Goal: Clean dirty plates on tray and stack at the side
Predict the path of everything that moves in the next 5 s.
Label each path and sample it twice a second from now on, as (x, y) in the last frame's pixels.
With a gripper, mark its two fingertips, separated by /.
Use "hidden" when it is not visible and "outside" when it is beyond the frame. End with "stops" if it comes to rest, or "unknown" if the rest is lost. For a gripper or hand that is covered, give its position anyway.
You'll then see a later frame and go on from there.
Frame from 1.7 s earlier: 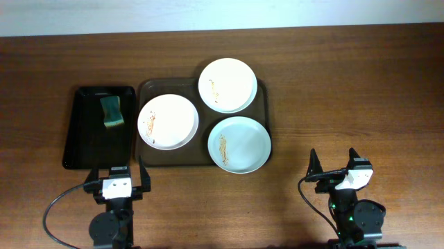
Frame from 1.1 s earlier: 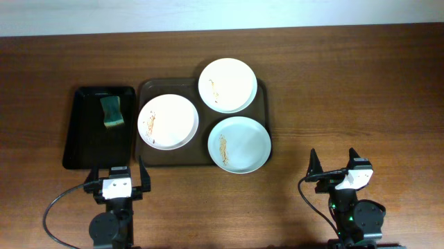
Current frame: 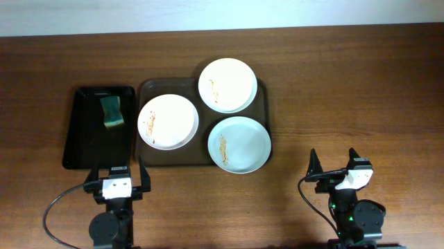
robot's left gripper: (99, 160)/(138, 157) (99, 160)/(138, 157) (99, 160)/(138, 157) (99, 160)/(138, 157) (98, 159)/(138, 156) (105, 155)/(144, 155) (87, 80)/(131, 83) (98, 75)/(136, 75) (61, 86)/(95, 77) (72, 100)/(104, 91) (89, 109)/(118, 101)
robot's right gripper: (314, 150)/(349, 149) (314, 150)/(349, 149) (314, 150)/(349, 149) (309, 151)/(345, 145) (312, 122)/(350, 119) (290, 100)/(318, 100) (282, 95)/(307, 97) (223, 79)/(247, 81) (197, 106)/(210, 106) (192, 121)/(198, 120) (193, 123)/(193, 123)

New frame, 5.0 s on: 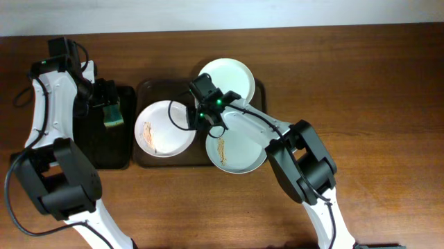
pale pink plate: (165, 129) (165, 129) (165, 129) (165, 129) (165, 129) (165, 129) (165, 129) (175, 122) (177, 120) (172, 120) (169, 124)
green and yellow sponge: (112, 111) (112, 112) (112, 112) (113, 111) (114, 110) (114, 110) (114, 109) (106, 100) (126, 108) (149, 116) (156, 123)
robot's left gripper: (89, 109)/(118, 101) (105, 110)/(117, 106) (113, 111)/(116, 110) (107, 103)/(116, 101) (113, 110)/(123, 108) (119, 109)/(119, 109) (119, 109)/(119, 109) (106, 104)/(106, 104) (131, 99)/(131, 99) (162, 120)/(162, 120) (158, 123)/(158, 123)
robot's right gripper: (193, 123)/(193, 123) (193, 124)/(193, 124) (193, 124)/(193, 124) (193, 124)/(193, 124) (193, 124)/(193, 124) (193, 124)/(193, 124) (193, 124)/(193, 123) (200, 118)/(200, 118) (204, 116)/(204, 116) (198, 116)/(198, 116) (204, 114)/(204, 114)

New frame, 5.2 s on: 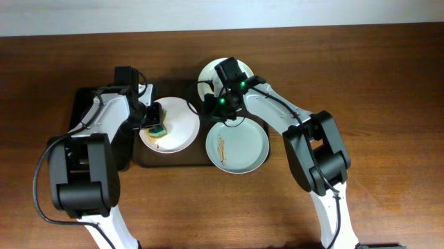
pale pink plate: (169, 124) (167, 124) (167, 123) (168, 120) (168, 118) (167, 120) (166, 125) (166, 125) (165, 125) (170, 117) (176, 113)
green and yellow sponge: (157, 123) (155, 124) (159, 123) (164, 121) (169, 119) (171, 117) (159, 123) (164, 123) (149, 128) (161, 115) (152, 99)
robot's left gripper: (158, 124)/(158, 124) (157, 124)/(157, 124) (151, 126)/(151, 126) (157, 112)/(157, 112) (162, 117)/(162, 117) (157, 124)/(157, 124) (155, 115)/(155, 115) (168, 124)/(168, 124) (145, 126)/(145, 126) (160, 116)/(160, 116) (166, 97)/(166, 97)
robot's right gripper: (200, 118)/(203, 119) (190, 121)/(196, 121) (194, 123)/(194, 123) (197, 122)/(197, 122) (197, 122)/(197, 122) (195, 124)/(195, 124) (195, 124)/(195, 124) (195, 125)/(195, 125) (195, 125)/(195, 125) (198, 122)/(198, 122) (198, 122)/(198, 122)

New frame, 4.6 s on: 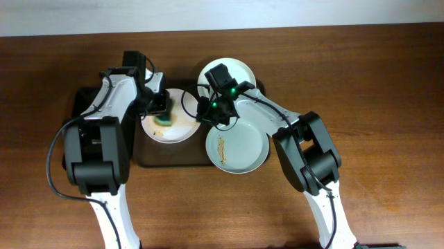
pale pink plate: (171, 116) (177, 113) (183, 110) (190, 86) (192, 80) (186, 109) (176, 113) (172, 114) (172, 112) (171, 108) (171, 113)
green and yellow sponge: (163, 113) (150, 97) (137, 82) (134, 79) (133, 80) (132, 84) (141, 96) (157, 114) (164, 122) (160, 106) (165, 115)
robot's left gripper: (168, 113)/(168, 113) (159, 86)/(159, 86) (136, 78)/(136, 78) (135, 78)/(135, 78) (133, 79)/(133, 79) (133, 83)/(133, 83) (149, 96)/(149, 96) (163, 117)/(163, 117) (164, 122)/(164, 122) (156, 96)/(156, 96) (171, 120)/(171, 120)
robot's right gripper: (198, 122)/(198, 122) (199, 124)/(199, 124) (205, 105)/(205, 105) (209, 87)/(210, 87) (210, 71)/(210, 71) (213, 104)/(214, 104) (200, 114)/(200, 113) stops

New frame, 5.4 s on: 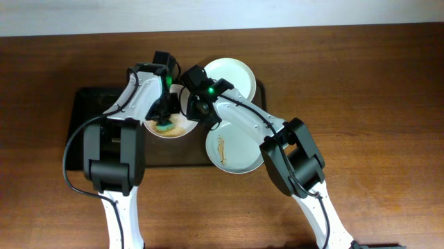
pale pink plate: (171, 111) (172, 112) (176, 107) (187, 94) (197, 81) (226, 74) (259, 68) (285, 86) (311, 104) (321, 111) (321, 111)
green and yellow sponge: (164, 119) (159, 102) (154, 91) (148, 91) (143, 91) (141, 91) (141, 91) (141, 91) (141, 91) (143, 90) (147, 89)
robot's left gripper: (164, 119)/(164, 119) (152, 101)/(152, 101) (150, 90)/(150, 90) (141, 87)/(141, 87) (141, 87)/(141, 87) (141, 87)/(141, 87) (141, 87)/(141, 87) (141, 87)/(141, 87) (141, 87)/(141, 87) (146, 87)/(146, 87) (153, 87)/(153, 87)
robot's right gripper: (200, 117)/(200, 117) (198, 117)/(198, 117) (201, 117)/(201, 117) (218, 95)/(218, 95) (212, 83)/(212, 83) (209, 82)/(209, 82) (295, 68)/(295, 69) (353, 111)/(353, 111) (340, 124)/(356, 134) (264, 119)/(283, 123) (261, 144)/(271, 146)

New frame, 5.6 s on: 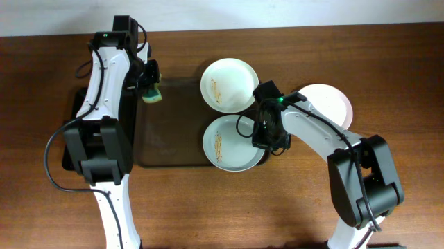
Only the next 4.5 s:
light blue plate: (234, 142) (194, 133) (187, 133) (187, 133) (186, 130) (184, 127) stops
green and yellow sponge: (152, 89) (139, 72) (136, 70) (138, 73) (147, 89) (159, 108) (181, 123) (166, 122) (167, 134) (176, 131)
robot's left gripper: (153, 86)/(153, 86) (136, 65)/(136, 65) (137, 68)/(137, 68) (138, 71)/(138, 71) (155, 91)/(155, 91) (162, 111)/(162, 111) (181, 120)/(181, 120) (168, 125)/(168, 125) (170, 137)/(170, 137) (182, 124)/(182, 124)
robot's right gripper: (264, 148)/(264, 148) (216, 128)/(216, 128) (207, 121)/(219, 120) (213, 131)/(219, 132) (210, 131)/(210, 131) (211, 129)/(211, 129) (212, 128)/(212, 128) (210, 129)/(210, 129) (210, 129)/(210, 129) (212, 126)/(212, 126)

